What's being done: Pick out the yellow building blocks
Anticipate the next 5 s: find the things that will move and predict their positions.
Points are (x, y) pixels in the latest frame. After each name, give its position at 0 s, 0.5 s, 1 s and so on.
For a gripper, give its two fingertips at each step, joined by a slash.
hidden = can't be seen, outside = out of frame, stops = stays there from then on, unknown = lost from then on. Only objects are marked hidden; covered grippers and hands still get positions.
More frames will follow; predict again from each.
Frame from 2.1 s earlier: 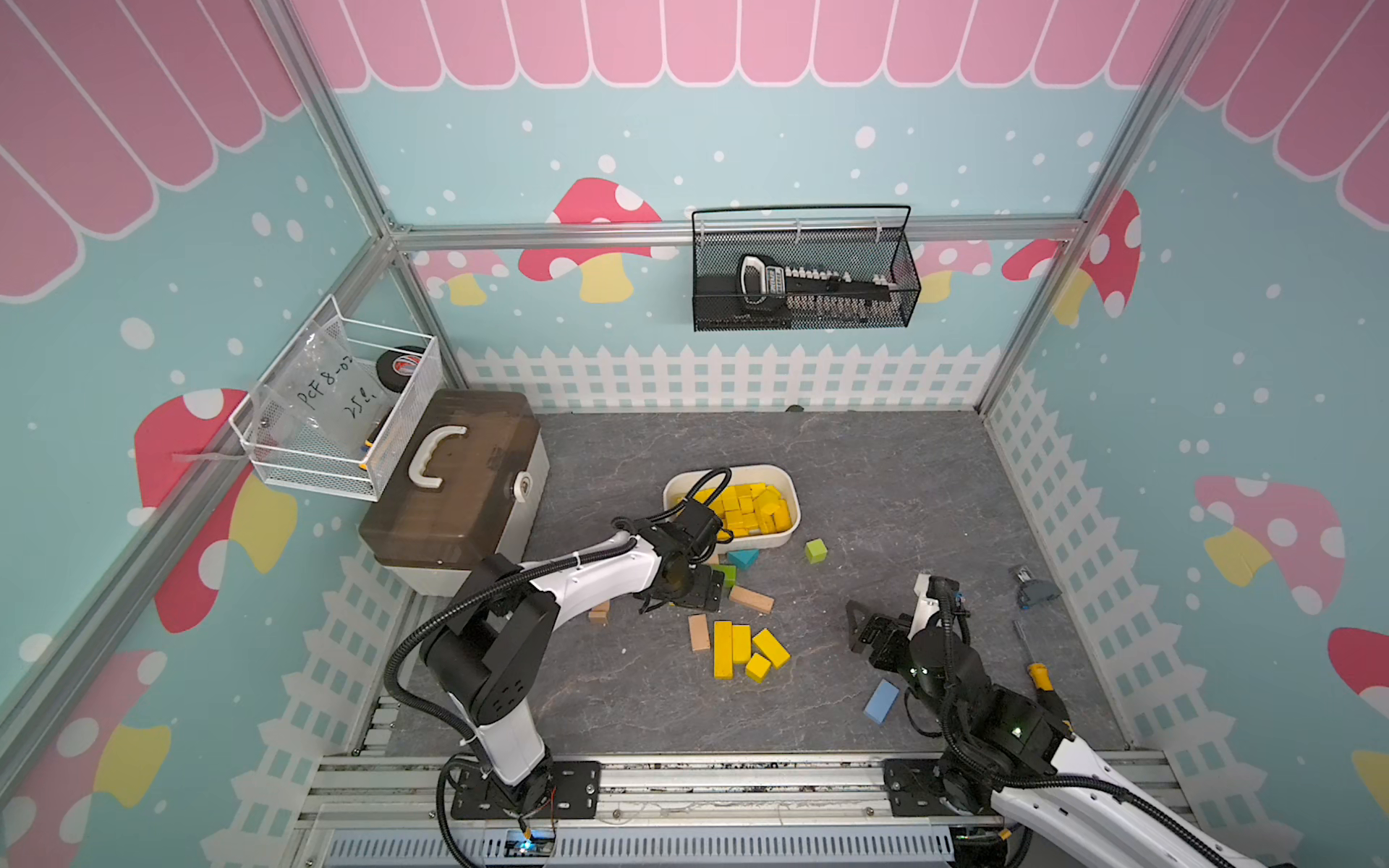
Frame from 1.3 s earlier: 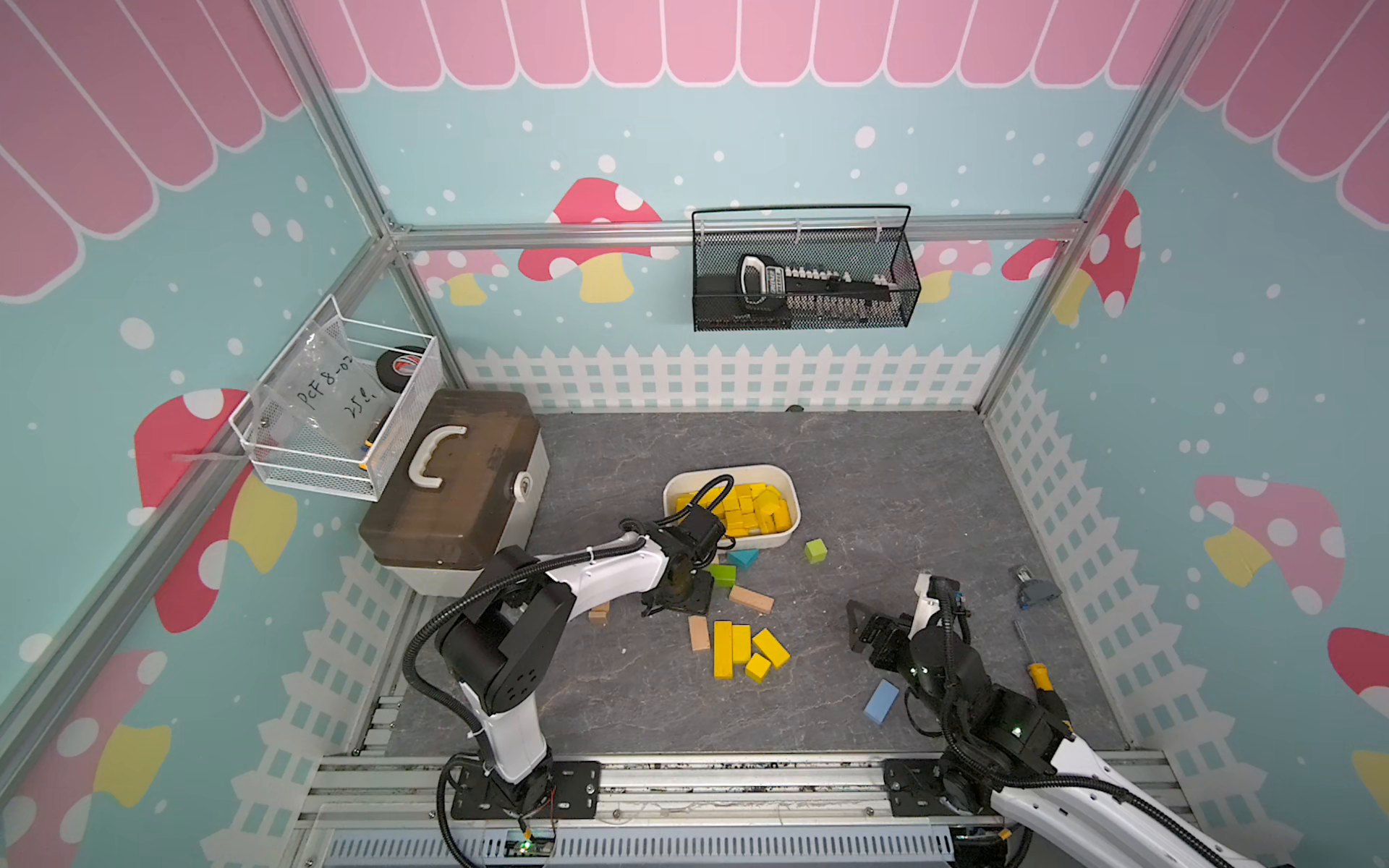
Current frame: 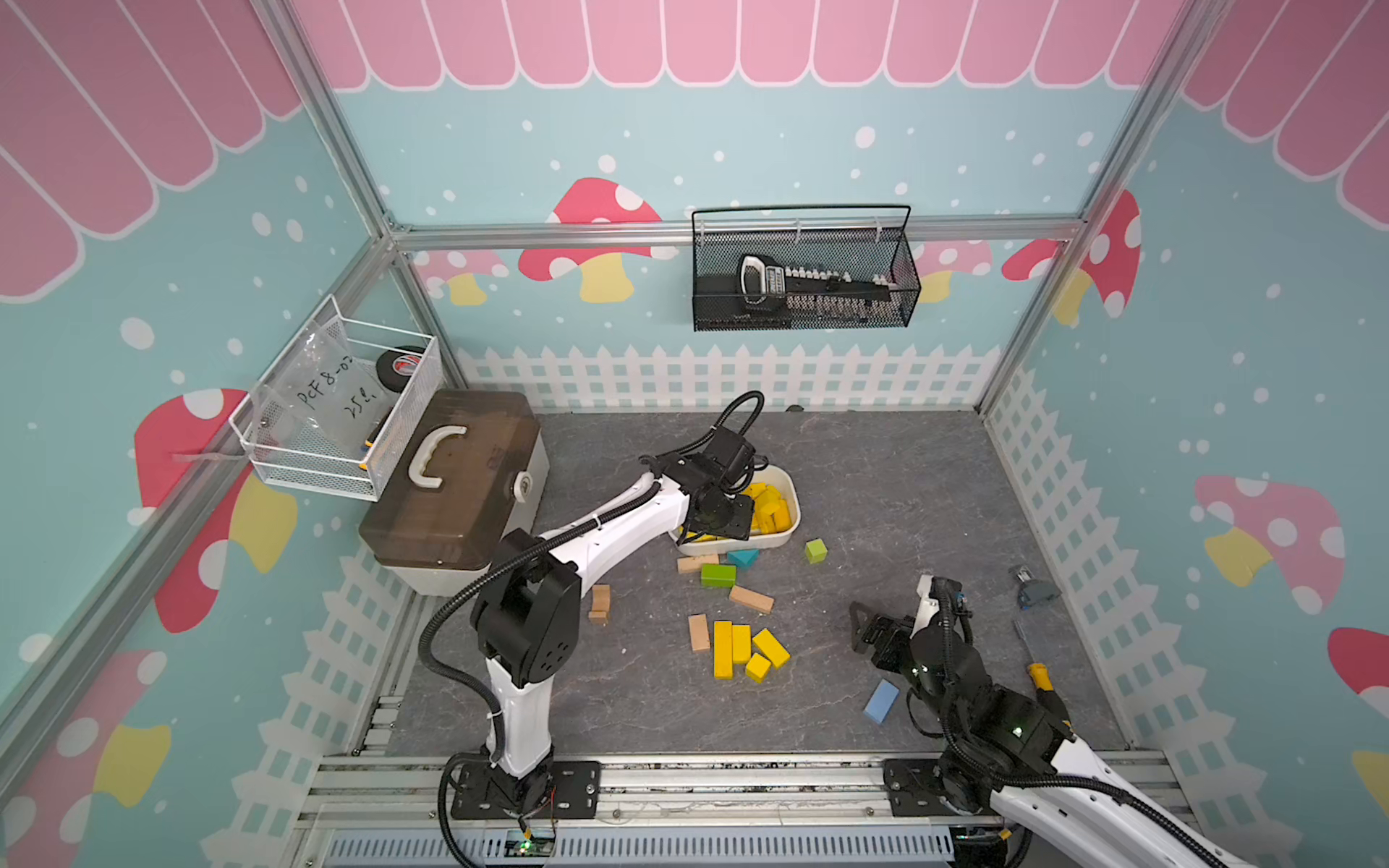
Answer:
robot's left gripper: (715, 522)/(746, 527) (693, 532)/(724, 535) (690, 534)/(724, 537) (686, 533)/(724, 536) (664, 535)/(706, 539) (604, 590)/(654, 598) (579, 586)/(633, 587) (571, 583)/(625, 577) stops
robot's right gripper: (853, 606)/(901, 620) (852, 604)/(900, 619) (851, 604)/(898, 619) (851, 604)/(898, 619) (833, 598)/(882, 609) (770, 615)/(811, 610) (770, 655)/(802, 648) (754, 655)/(785, 645) (749, 655)/(779, 644) (754, 656)/(784, 645) (763, 651)/(780, 645)

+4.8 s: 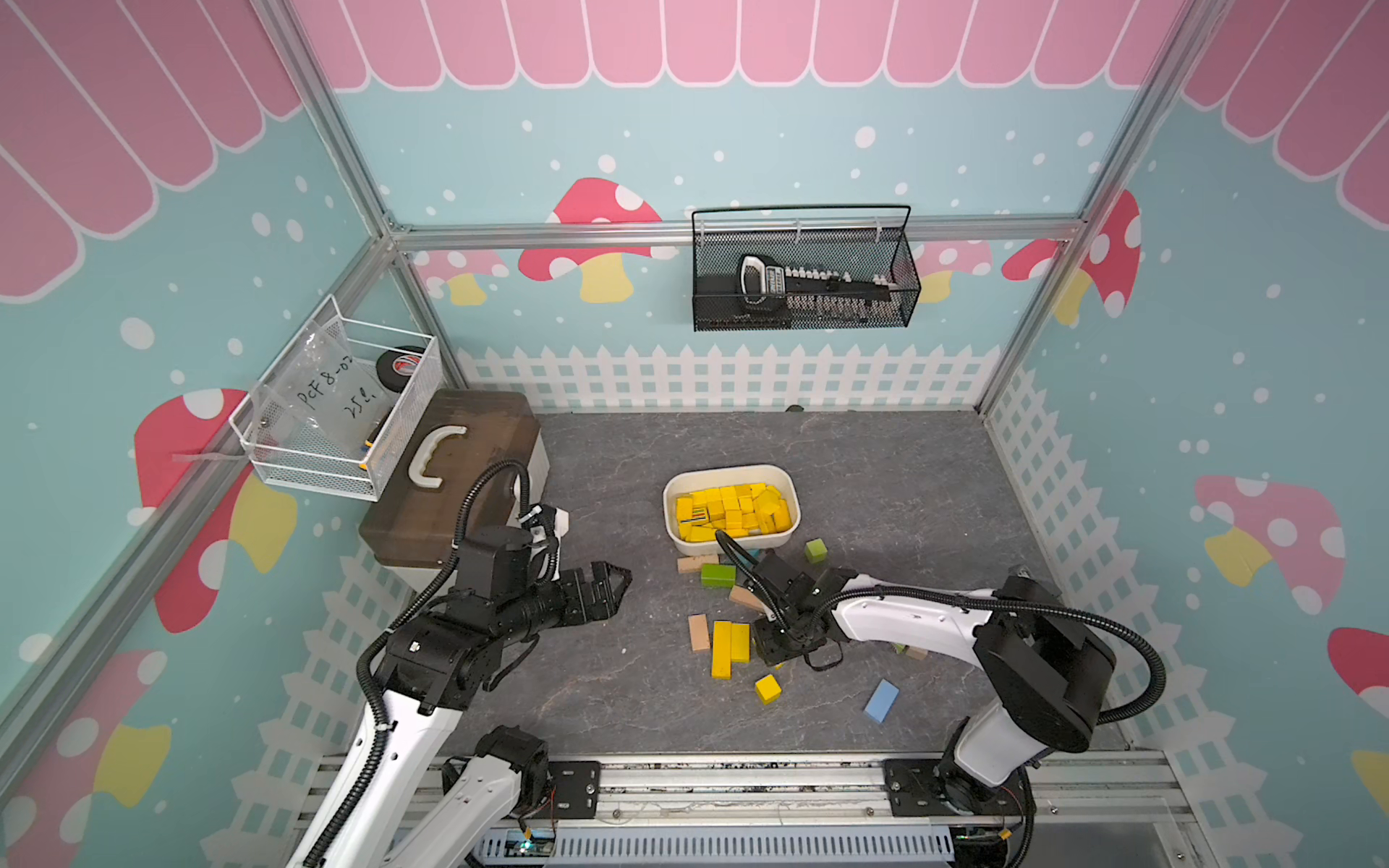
robot's right gripper: (759, 652)/(781, 644) (764, 650)/(779, 645) (772, 636)/(786, 632) (759, 538)/(772, 536) (748, 516)/(761, 513) (751, 521)/(771, 517) (757, 529)/(779, 525) (780, 543)/(802, 538) (789, 615)/(812, 608) (773, 651)/(795, 644) (758, 673)/(780, 665)

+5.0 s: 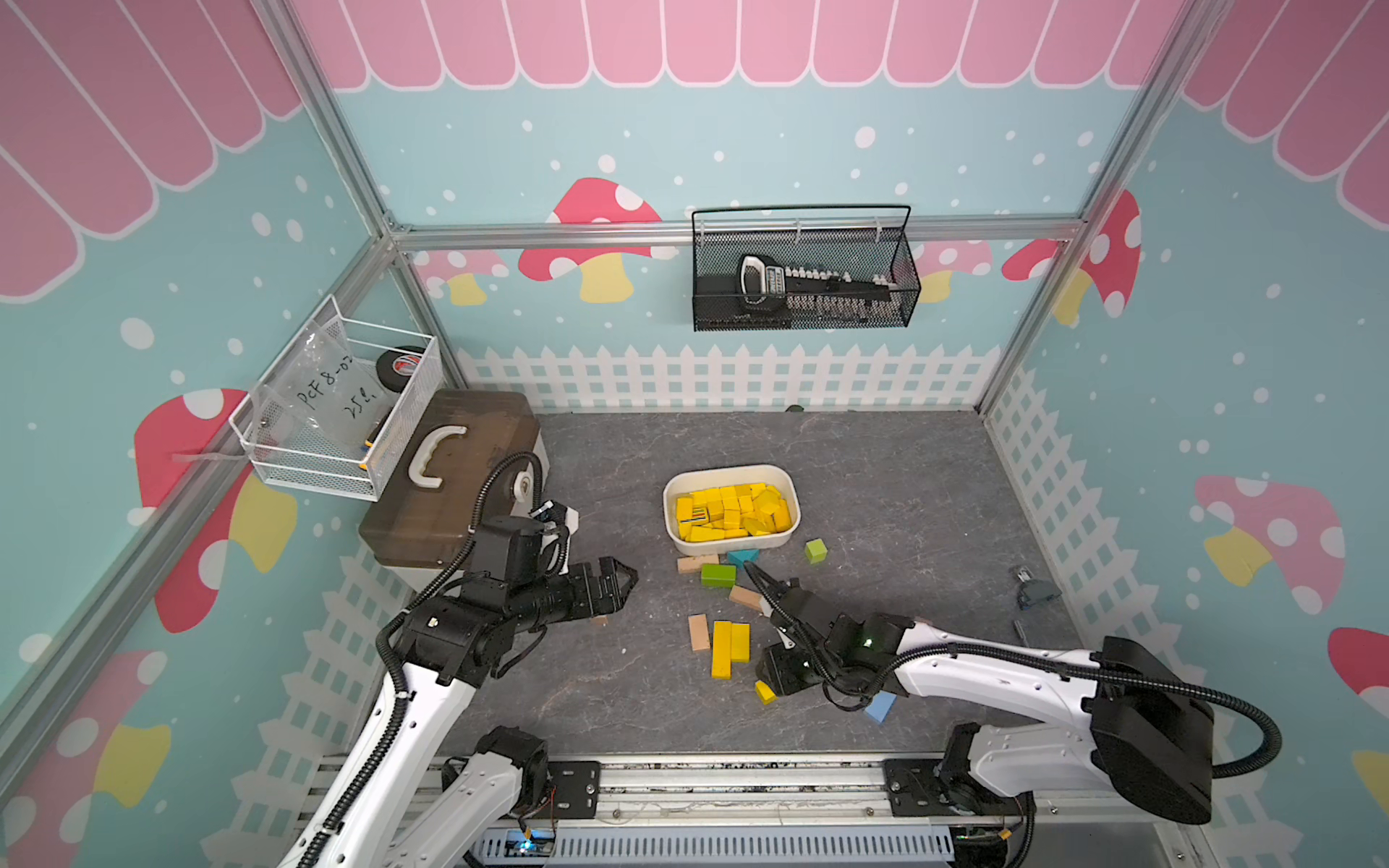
robot's left gripper: (584, 586)/(635, 576) (584, 586)/(635, 576) (584, 586)/(635, 577) (584, 587)/(635, 577) (584, 586)/(635, 577) (651, 624)/(704, 642) (714, 624)/(763, 650) (766, 676)/(794, 708) (756, 674)/(780, 703) (755, 682)/(772, 703) (753, 680)/(766, 696)
robot's right gripper: (758, 673)/(780, 665) (755, 685)/(775, 678) (754, 684)/(770, 678) (758, 677)/(769, 673) (766, 674)/(778, 671) (805, 639)/(827, 638) (843, 651)/(866, 656) stops

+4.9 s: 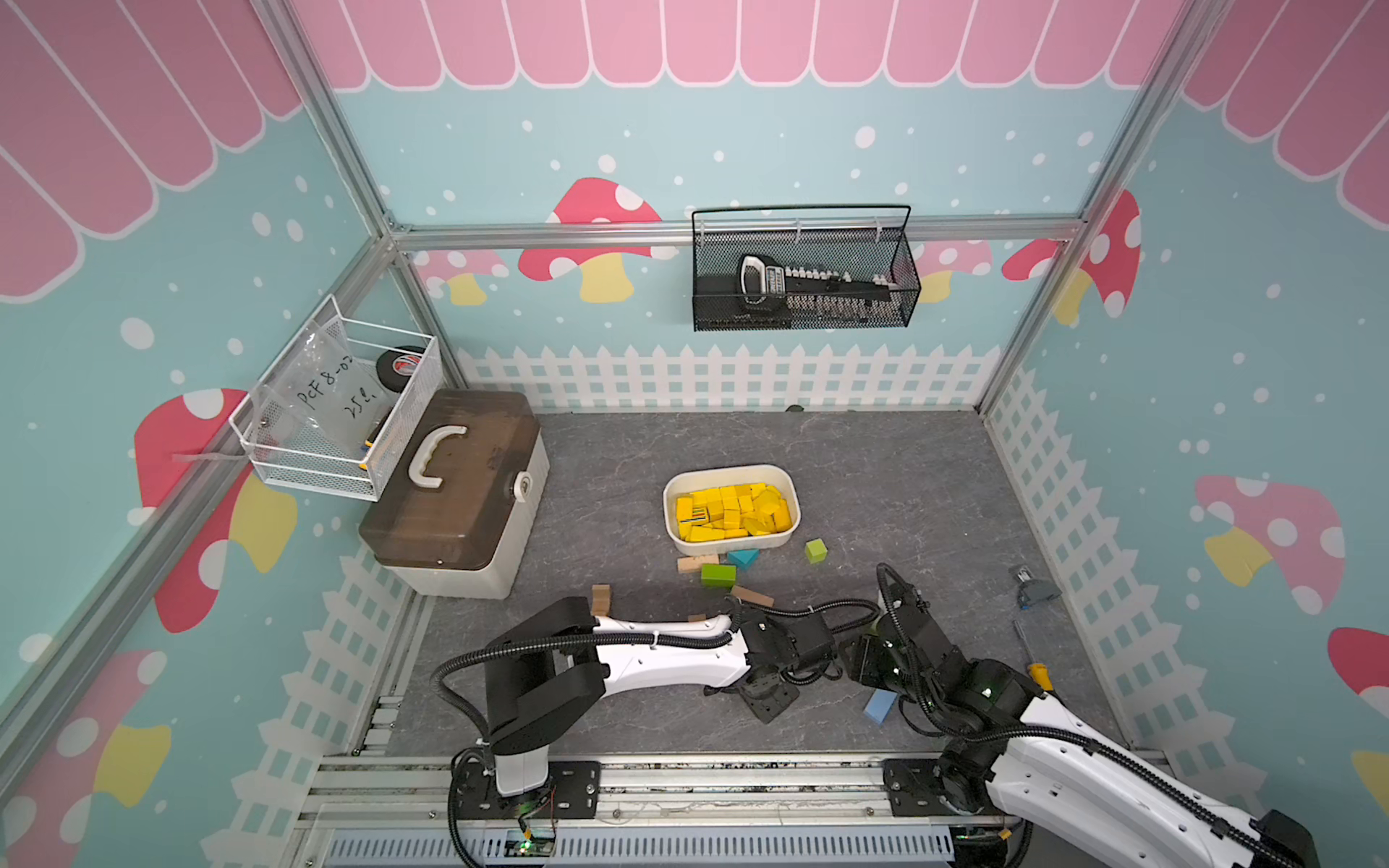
robot's left gripper: (756, 683)/(769, 700) (747, 624)/(760, 636) (740, 529)/(755, 537) (720, 486)/(736, 492) (699, 482)/(716, 486) (693, 499)/(712, 503) (702, 589)/(731, 600) (698, 654)/(731, 663) (705, 656)/(737, 664) (712, 641)/(730, 646) (714, 627)/(730, 632)
robot's right gripper: (840, 647)/(867, 654) (841, 645)/(869, 652) (843, 644)/(872, 652) (841, 643)/(870, 652) (841, 640)/(869, 650) (839, 642)/(868, 652) (837, 649)/(869, 658) (838, 642)/(871, 650) (838, 644)/(871, 654) (840, 623)/(878, 624) (841, 620)/(881, 617)

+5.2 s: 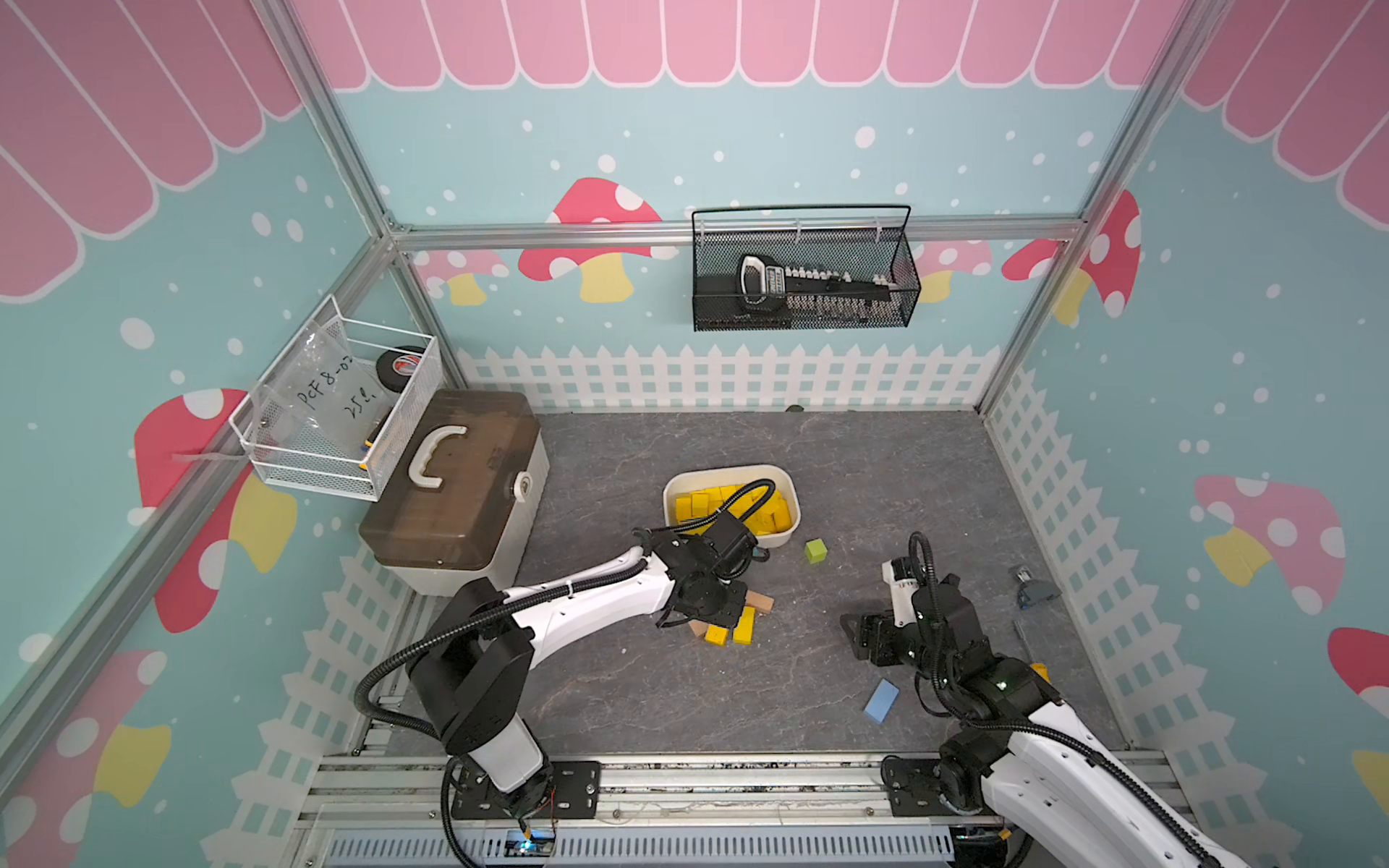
long yellow block: (723, 616) (729, 551) (729, 514) (721, 500) (718, 501) hidden hidden hidden (716, 506) stops
robot's left gripper: (718, 609)/(734, 613) (726, 544)/(742, 548) (728, 510)/(744, 512) (719, 499)/(734, 501) (712, 495)/(726, 498) (709, 497)/(732, 501) (708, 492)/(732, 496) (716, 569)/(740, 576) (733, 607)/(763, 617) (728, 619)/(757, 627) (737, 623)/(753, 628)

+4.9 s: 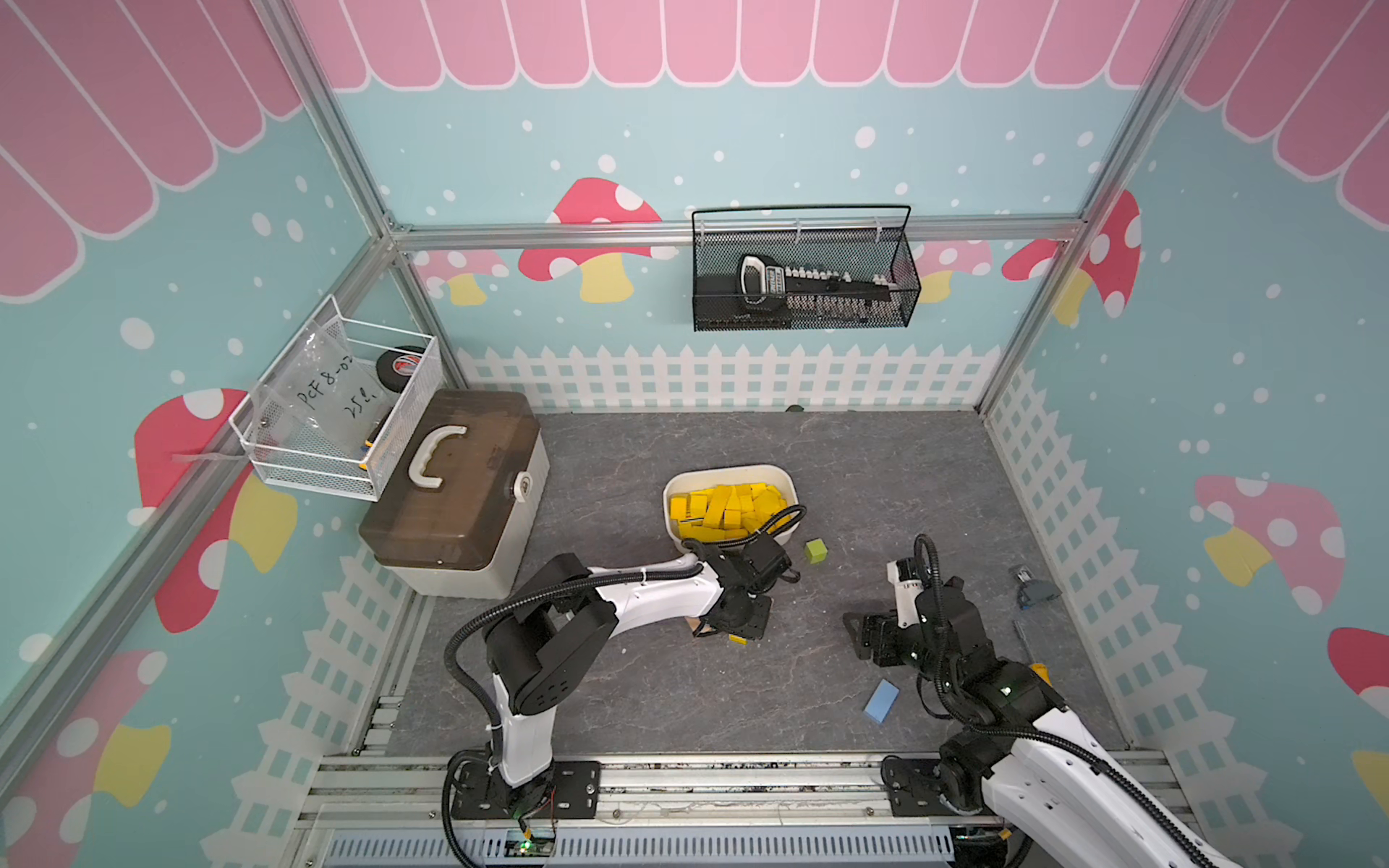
yellow rectangular block: (740, 625) (747, 588) (742, 558) (737, 528) (733, 511) stops
green rectangular block: hidden hidden hidden hidden hidden hidden hidden (878, 628) (847, 613) (822, 601) (819, 599)
plain wooden block: hidden hidden hidden hidden hidden hidden hidden (908, 629) (879, 608) (854, 590) (850, 589)
robot's left gripper: (737, 622)/(753, 627) (746, 579)/(762, 584) (750, 492)/(765, 492) (753, 496)/(767, 494) (743, 498)/(759, 496) (740, 496)/(762, 494) (739, 489)/(761, 487) (742, 469)/(765, 473) (728, 491)/(750, 492) (723, 480)/(743, 479) (722, 481)/(742, 480)
robot's right gripper: (845, 617)/(887, 615) (845, 618)/(887, 615) (845, 619)/(887, 616) (845, 620)/(887, 617) (844, 620)/(886, 617) (843, 620)/(885, 618) (850, 628)/(894, 633) (901, 627)/(948, 652) (884, 619)/(929, 643) (816, 563)/(847, 581) (855, 627)/(890, 647)

